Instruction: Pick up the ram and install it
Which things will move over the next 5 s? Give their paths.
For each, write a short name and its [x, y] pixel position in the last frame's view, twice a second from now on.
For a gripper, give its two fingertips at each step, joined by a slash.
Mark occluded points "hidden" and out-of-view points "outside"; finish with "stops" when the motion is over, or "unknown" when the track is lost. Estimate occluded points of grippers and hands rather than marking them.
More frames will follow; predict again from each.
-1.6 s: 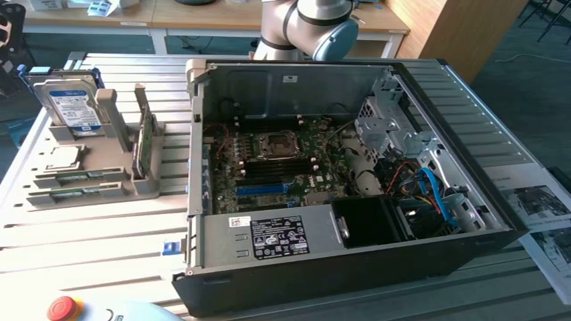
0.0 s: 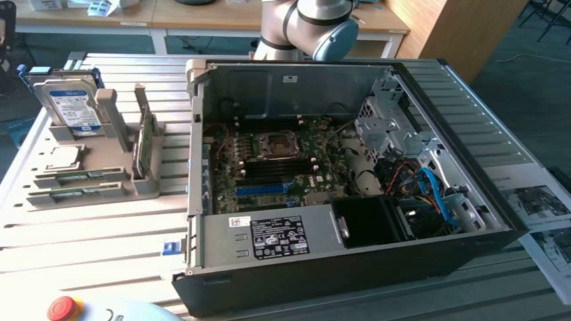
gripper: [11, 96]/[11, 96] [11, 96]/[11, 96] [10, 96]/[10, 96] [10, 97]/[10, 97] [9, 97]/[9, 97] [9, 97]/[9, 97] [9, 97]/[9, 97] [9, 97]/[9, 97] [9, 98]/[9, 98] [12, 101]/[12, 102] [15, 107]/[15, 107]

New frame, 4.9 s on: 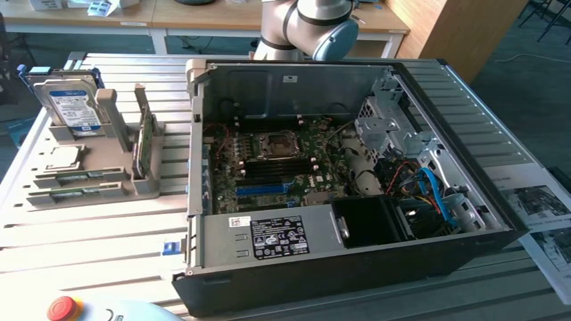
gripper: [15, 106]/[15, 106] [18, 111]/[18, 111] [22, 116]/[22, 116] [25, 121]/[25, 121] [29, 125]/[29, 125] [32, 130]/[32, 130] [35, 134]/[35, 134] [38, 138]/[38, 138] [40, 142]/[40, 142] [43, 145]/[43, 145] [44, 147]/[44, 147]

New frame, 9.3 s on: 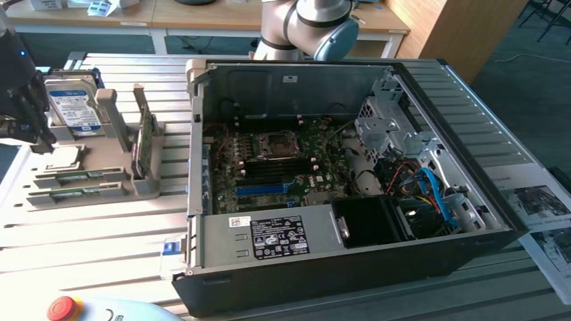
gripper: [50, 146]/[48, 152] [53, 146]/[50, 153] [54, 146]/[51, 153] [54, 146]/[52, 153] [55, 148]/[53, 155] [56, 150]/[54, 157] [58, 152]/[55, 159] [59, 154]/[57, 160] [60, 156]/[58, 163] [62, 158]/[60, 165] [63, 160]/[61, 167]

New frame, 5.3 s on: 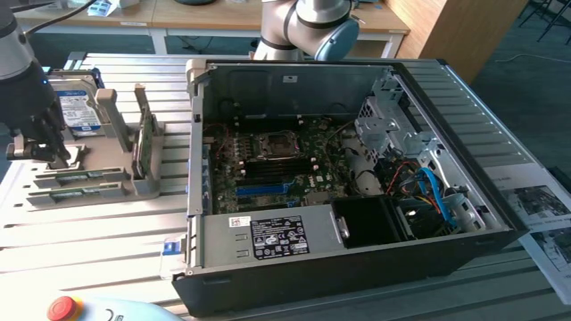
gripper: [64, 161]/[62, 168] [65, 163]/[63, 170] [66, 165]/[64, 172] [67, 166]/[66, 173] [69, 168]/[67, 175] [69, 169]/[67, 176] stops

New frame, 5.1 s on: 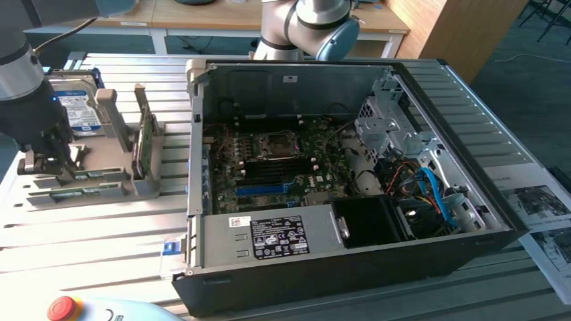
gripper: [71, 173]/[69, 179] [74, 173]/[73, 179] [79, 172]/[77, 179] [79, 172]/[78, 179] [80, 173]/[78, 180] [80, 174]/[79, 181] [81, 176]/[80, 182] [82, 177]/[80, 183] [83, 178]/[81, 185] stops

